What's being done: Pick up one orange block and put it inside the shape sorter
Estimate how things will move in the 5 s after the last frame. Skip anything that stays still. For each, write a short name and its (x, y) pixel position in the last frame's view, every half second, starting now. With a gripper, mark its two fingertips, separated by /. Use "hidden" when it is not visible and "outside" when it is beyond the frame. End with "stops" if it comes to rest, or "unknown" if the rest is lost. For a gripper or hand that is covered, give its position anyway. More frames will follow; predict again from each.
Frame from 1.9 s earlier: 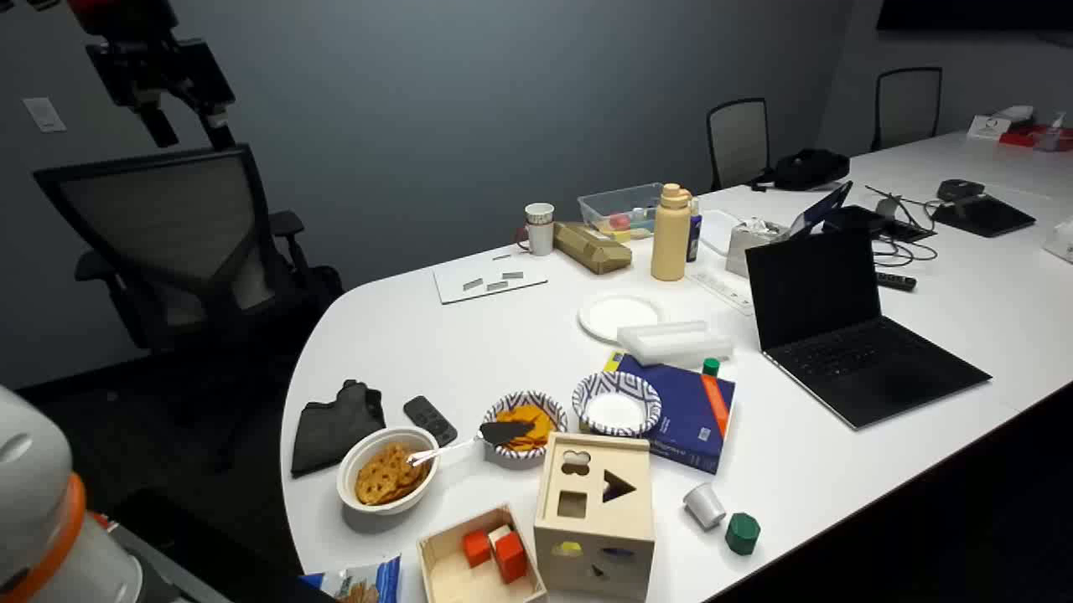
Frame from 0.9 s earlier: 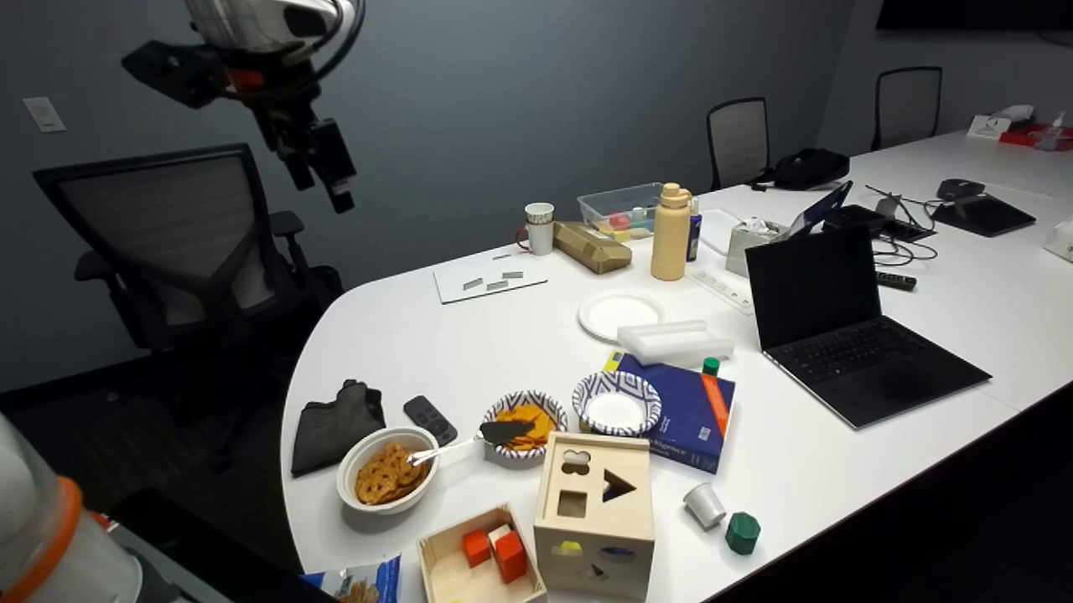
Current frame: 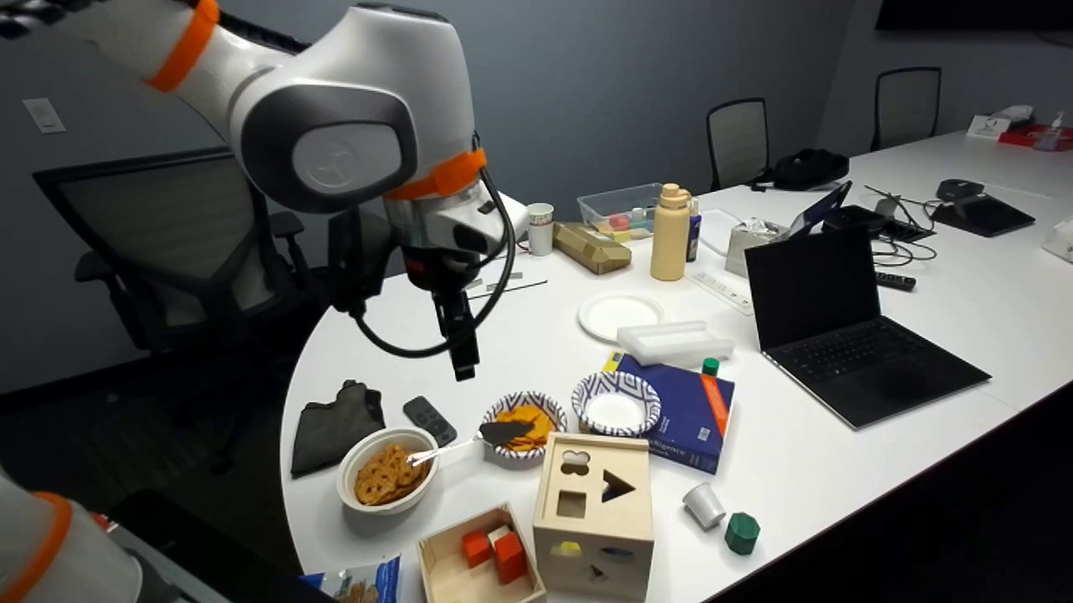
gripper: (466, 377)/(451, 330) (485, 448)/(469, 396) (498, 503)/(479, 445) (499, 528)/(482, 467) (483, 571)/(469, 505) (484, 588)/(472, 519) (487, 582)/(477, 514) (495, 585)/(485, 518) (505, 585)/(497, 532) (508, 576)/(504, 552) (510, 571)/(506, 548)

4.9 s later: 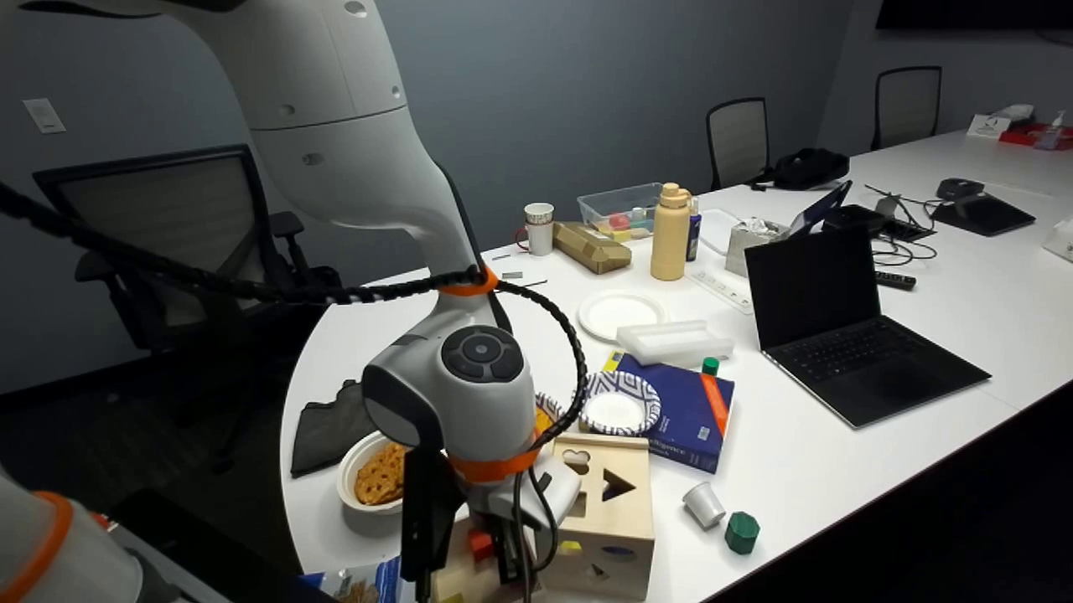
orange rectangular block: (513, 553) (512, 551) (510, 545) (506, 525) (495, 476) (487, 427) (487, 394) (509, 412) (539, 431) (556, 445) (574, 454)
gripper: (510, 572)/(505, 549) (501, 574)/(498, 548) (500, 547)/(497, 523) (497, 517)/(496, 495) (485, 478)/(484, 458) (478, 412)/(482, 393) (472, 397)/(481, 376) (498, 415)/(506, 393) (525, 435)/(531, 413) (544, 449)/(549, 428) (564, 456)/(567, 435)

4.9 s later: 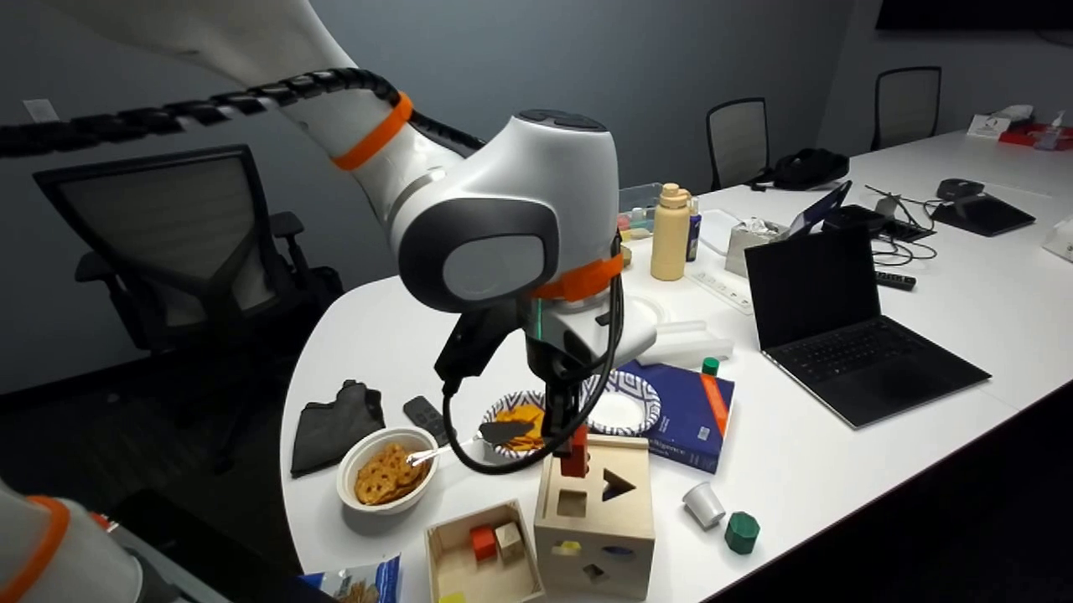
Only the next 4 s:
orange rectangular block: (573, 452) (575, 465) (571, 480) (569, 491) (570, 495) (573, 494) (573, 501) (573, 510) (573, 518)
gripper: (563, 455)/(566, 433) (565, 471)/(567, 449) (563, 484)/(564, 462) (560, 493)/(560, 471) (561, 497)/(562, 474) (563, 493)/(564, 471) (570, 493)/(570, 471) (570, 497)/(570, 475) (571, 506)/(572, 456)

